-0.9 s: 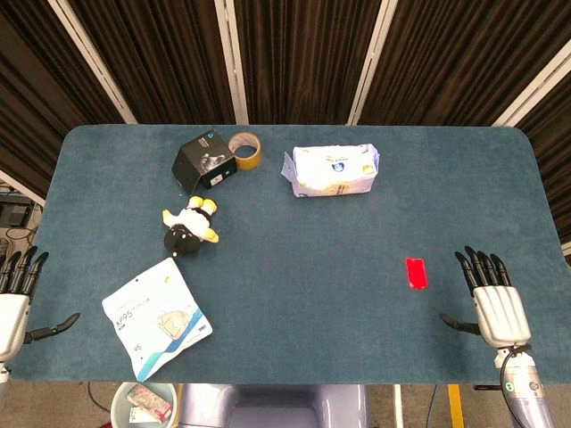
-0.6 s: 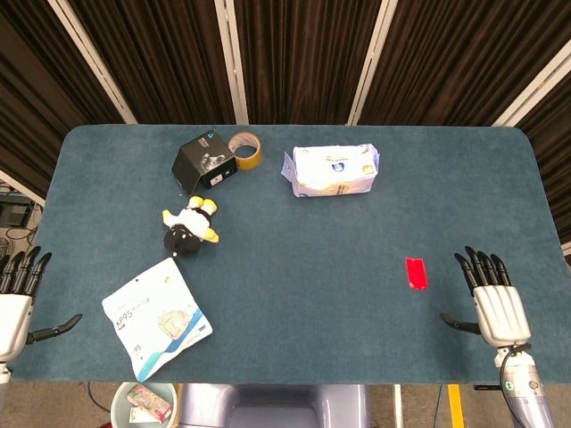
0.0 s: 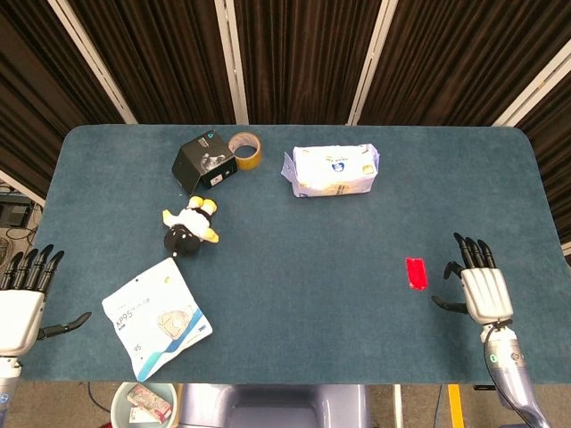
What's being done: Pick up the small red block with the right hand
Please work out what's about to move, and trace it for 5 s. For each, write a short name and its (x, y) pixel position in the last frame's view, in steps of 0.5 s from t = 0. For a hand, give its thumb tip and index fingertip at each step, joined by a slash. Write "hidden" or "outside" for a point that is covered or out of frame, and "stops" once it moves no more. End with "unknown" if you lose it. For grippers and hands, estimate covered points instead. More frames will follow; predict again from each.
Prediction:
small flat red block: (416, 273) (416, 273) (416, 273) (416, 273) (416, 273) (416, 273) (416, 272) (416, 272) (416, 271) (417, 268) (429, 245)
right hand: (433, 297)/(445, 277) (412, 295)/(424, 280) (407, 293)/(416, 280) (411, 293)/(418, 281) (412, 291)/(419, 279) (411, 287)/(419, 277) (412, 283)/(419, 277) (412, 280)/(417, 277) (410, 278)/(416, 276) (418, 271)/(421, 270) (434, 243)/(437, 243)

